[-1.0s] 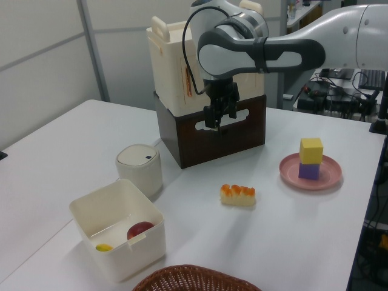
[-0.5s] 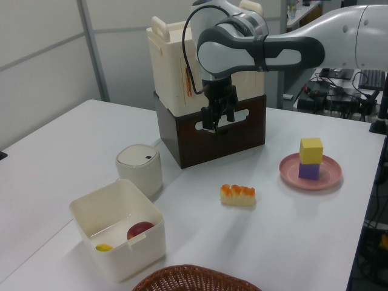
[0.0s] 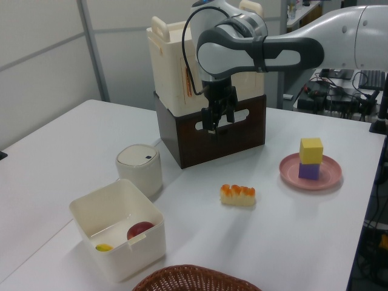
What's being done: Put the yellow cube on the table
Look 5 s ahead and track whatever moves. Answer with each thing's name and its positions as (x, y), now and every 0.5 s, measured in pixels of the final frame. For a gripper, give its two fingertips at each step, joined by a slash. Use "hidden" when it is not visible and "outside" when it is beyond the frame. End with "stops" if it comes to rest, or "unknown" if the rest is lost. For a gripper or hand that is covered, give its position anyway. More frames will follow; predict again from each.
yellow cube: (311, 151) (311, 151) (311, 151) (311, 151) (311, 151) (311, 151) (311, 151) (311, 151) (311, 151) (302, 149) (269, 150)
gripper: (231, 123)/(216, 138) (229, 123)/(215, 139) (230, 123)/(215, 139) (235, 115)/(221, 130) (272, 97)/(265, 112) (314, 107)/(312, 119) (309, 129)/(308, 142) (310, 134)/(310, 147) (308, 138)/(309, 150) (308, 142)/(309, 149) (265, 142)/(264, 150)

